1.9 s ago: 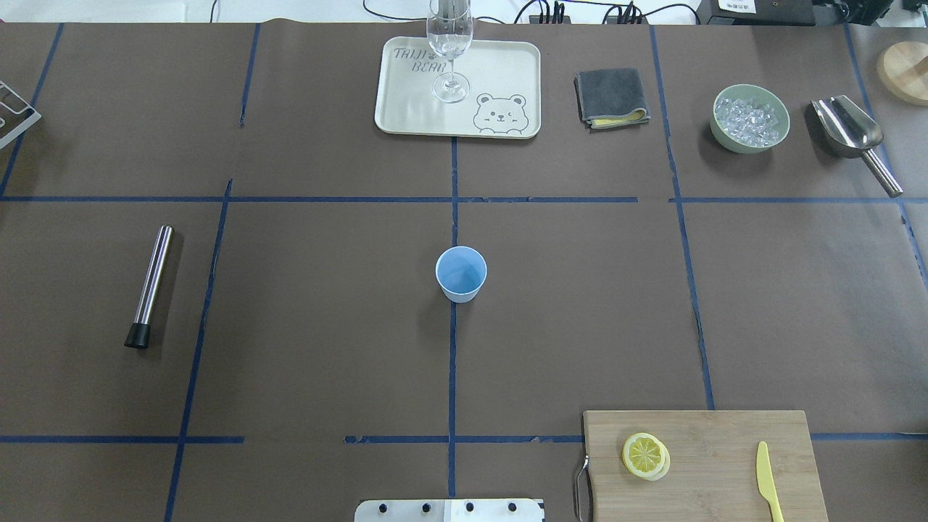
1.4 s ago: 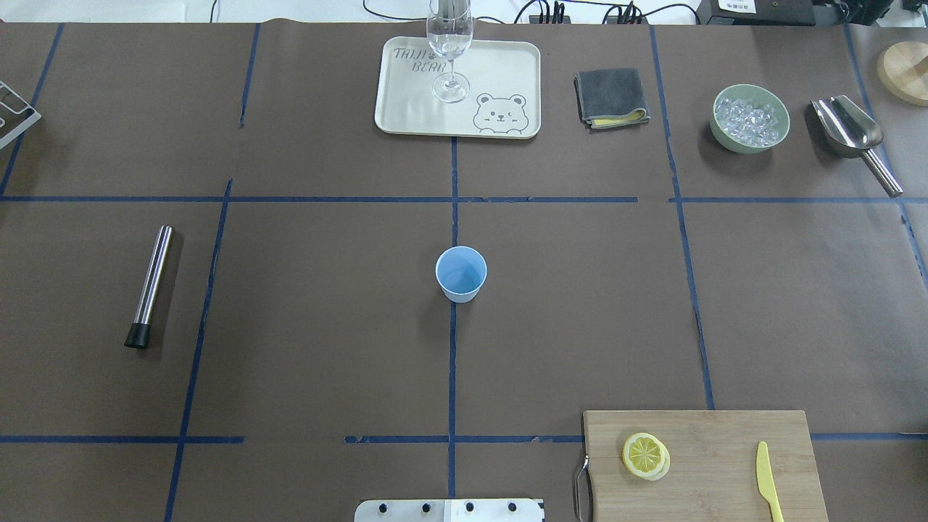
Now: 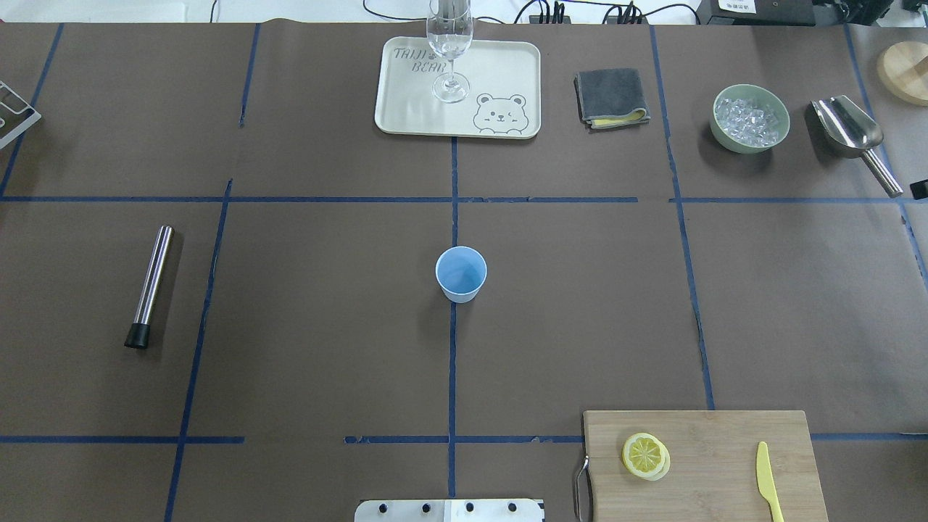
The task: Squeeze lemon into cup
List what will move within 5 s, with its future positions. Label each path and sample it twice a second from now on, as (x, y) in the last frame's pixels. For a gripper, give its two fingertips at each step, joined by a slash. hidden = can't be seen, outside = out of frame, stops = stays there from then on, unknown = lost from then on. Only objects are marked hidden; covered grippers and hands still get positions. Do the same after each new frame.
robot's right gripper: (917, 190)/outside (828, 233)/(882, 217) (731, 305)/(789, 299) (666, 381)/(725, 376) (640, 423)/(699, 417) (624, 440)/(683, 433) (611, 447)/(670, 439) (613, 447)/(672, 441) (615, 452)/(672, 446) (618, 454)/(668, 449) (619, 455)/(665, 450)

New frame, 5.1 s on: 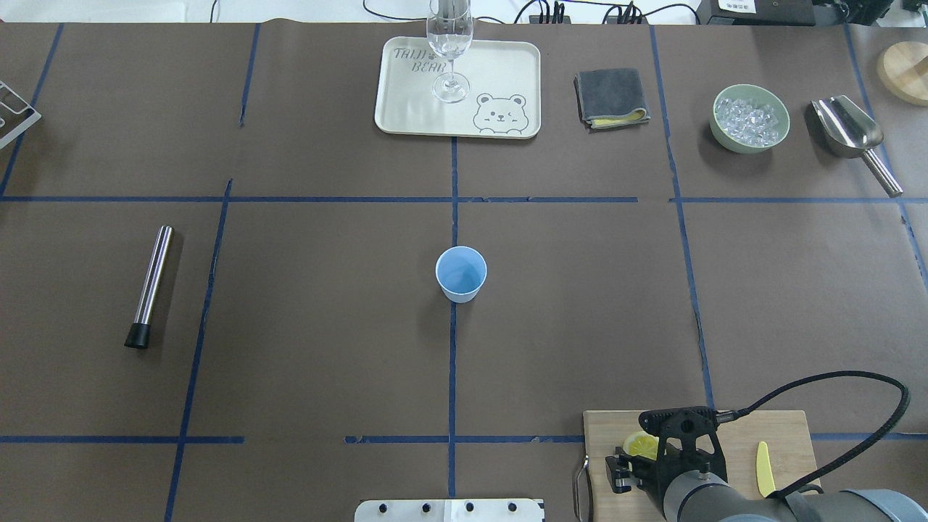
lemon slice: (644, 451) (644, 450) (640, 429) (640, 423) (638, 420) (632, 419) (608, 416) (565, 388) (532, 344) hidden hidden
lemon slice: (645, 454) (645, 453) (642, 439) (641, 435) (638, 434) (632, 434) (608, 431) (565, 401) (532, 351) hidden hidden
robot's right gripper: (620, 455)/(664, 450) (620, 454)/(663, 450) (623, 450)/(652, 447) (625, 447)/(650, 445) (623, 445)/(648, 443) (614, 445)/(639, 443) (584, 444)/(609, 442) (538, 413)/(564, 413) (489, 340)/(513, 341) (450, 271)/(473, 272) (451, 259)/(473, 260)

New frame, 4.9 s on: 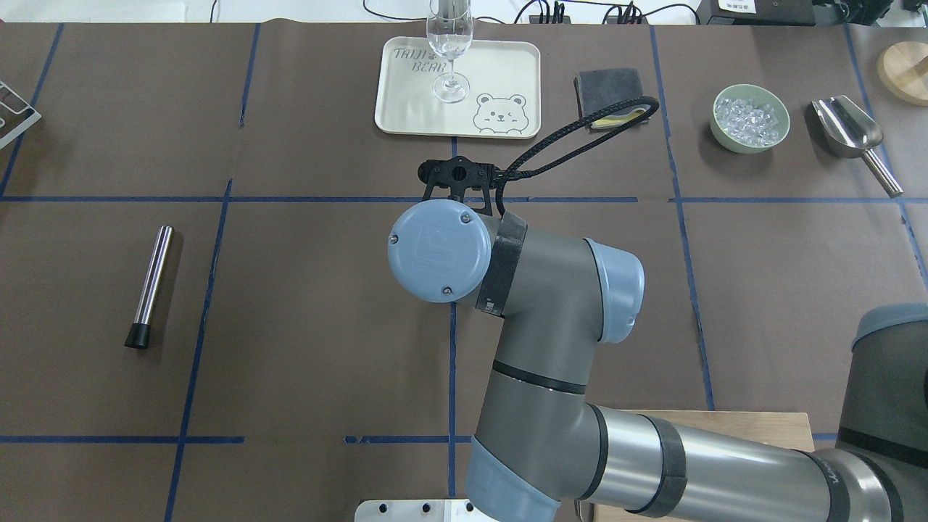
robot's left gripper: outside outside outside outside outside outside outside outside outside (29, 150)/(78, 162) (95, 202)/(138, 207)
robot's right gripper: (451, 259)/(473, 260) (451, 262)/(471, 264) (446, 271)/(467, 272) (442, 276)/(469, 277) (433, 276)/(485, 279) (433, 262)/(492, 264) (513, 202)/(573, 195) (662, 138)/(719, 121) (861, 140)/(916, 118) outside outside

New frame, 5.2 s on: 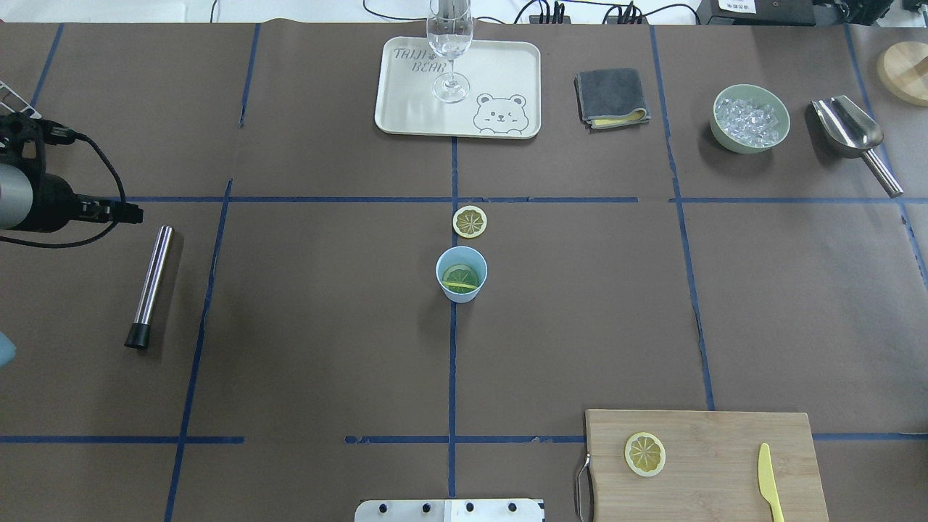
steel muddler with black tip: (149, 287) (149, 287) (149, 287) (149, 287) (149, 287) (186, 261) (236, 224) (330, 185) (421, 185) (453, 194) (466, 211)
robot's left gripper: (107, 218)/(148, 224) (124, 242)/(163, 248) (143, 253)/(178, 259) (152, 251)/(186, 258) (158, 255)/(179, 259) (170, 249)/(185, 252) (257, 184)/(270, 190) (317, 125)/(327, 135) (432, 146)/(443, 158) (462, 152)/(474, 167) (478, 180)/(490, 195)

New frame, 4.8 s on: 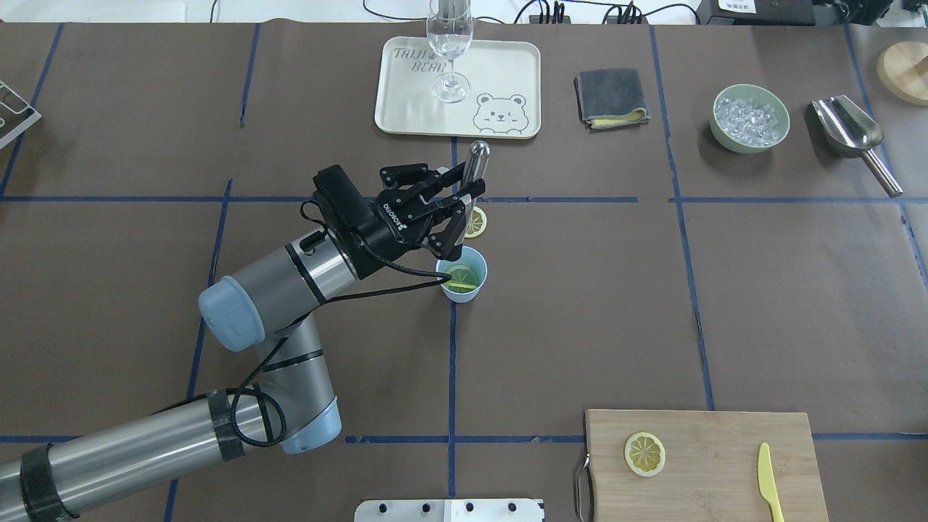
steel muddler with black tip: (464, 203) (469, 225) (470, 248) (474, 245) (469, 206) (440, 152) (402, 155) (242, 176) (156, 202) (144, 218) (149, 233)
robot's left gripper: (472, 168)/(484, 183) (479, 190)/(491, 204) (478, 216)/(490, 229) (484, 212)/(496, 225) (479, 158)/(492, 173) (453, 114)/(466, 129) (367, 119)/(380, 132) (239, 133)/(253, 143) (168, 170)/(184, 175) (150, 183)/(166, 184) (162, 209)/(178, 210)

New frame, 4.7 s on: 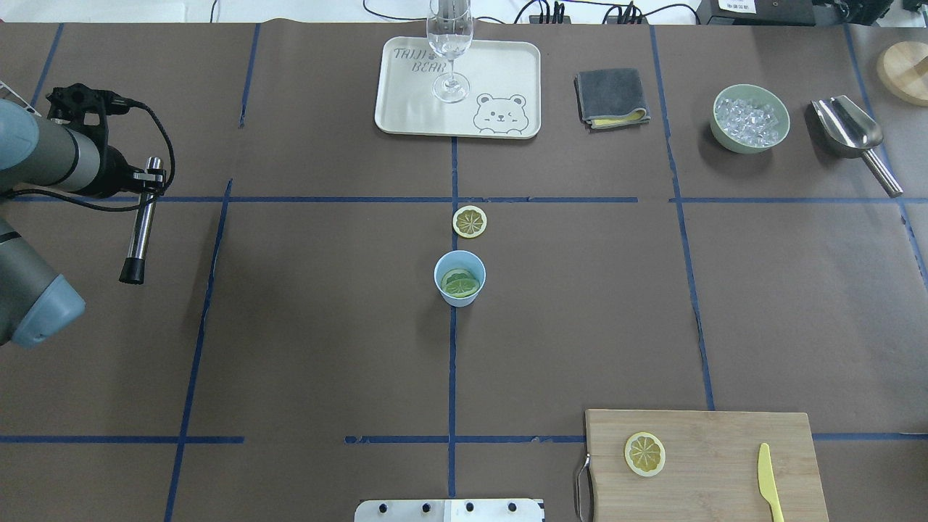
steel muddler with black tip: (142, 222) (153, 238) (164, 255) (167, 263) (163, 265) stops
robot's left gripper: (149, 189)/(166, 190) (172, 222)/(188, 223) (177, 231)/(193, 233) (171, 234)/(187, 236) (161, 235)/(190, 237) (138, 215)/(190, 227) outside/(31, 145) outside outside outside outside

